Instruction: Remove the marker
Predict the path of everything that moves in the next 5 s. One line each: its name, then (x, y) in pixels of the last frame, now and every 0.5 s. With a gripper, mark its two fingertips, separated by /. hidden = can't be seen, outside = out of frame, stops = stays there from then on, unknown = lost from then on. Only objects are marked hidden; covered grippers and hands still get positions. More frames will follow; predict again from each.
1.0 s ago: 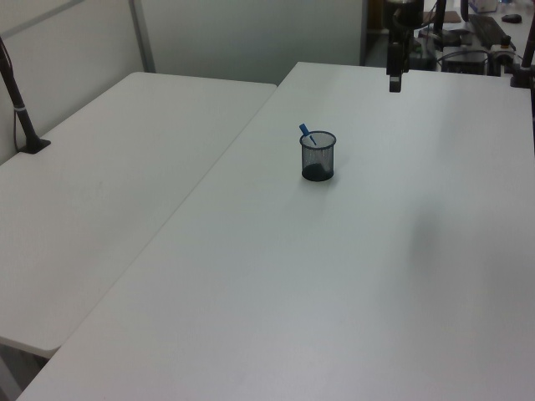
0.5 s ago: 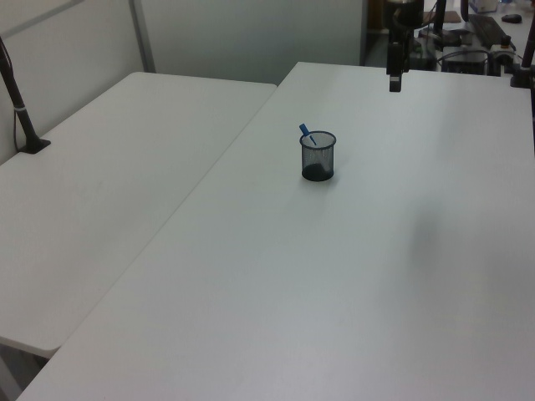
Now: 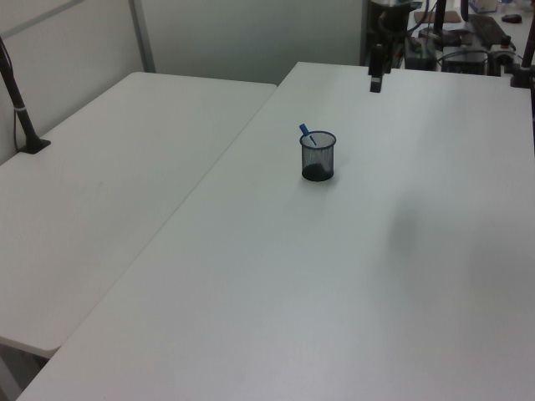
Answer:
blue and white marker: (315, 149) (315, 149) (315, 149) (315, 149) (315, 149) (315, 145) (312, 117) (318, 121) (322, 158) (328, 200) (322, 222)
gripper: (387, 73)/(378, 91) (341, 88)/(328, 106) (317, 107)/(300, 122) (303, 128)/(294, 136) (299, 128)/(294, 132) (297, 127)/(294, 129) (296, 86)/(292, 89) (298, 92)/(295, 95) (299, 142)/(297, 146) (303, 182)/(299, 187) (304, 165)/(289, 186)

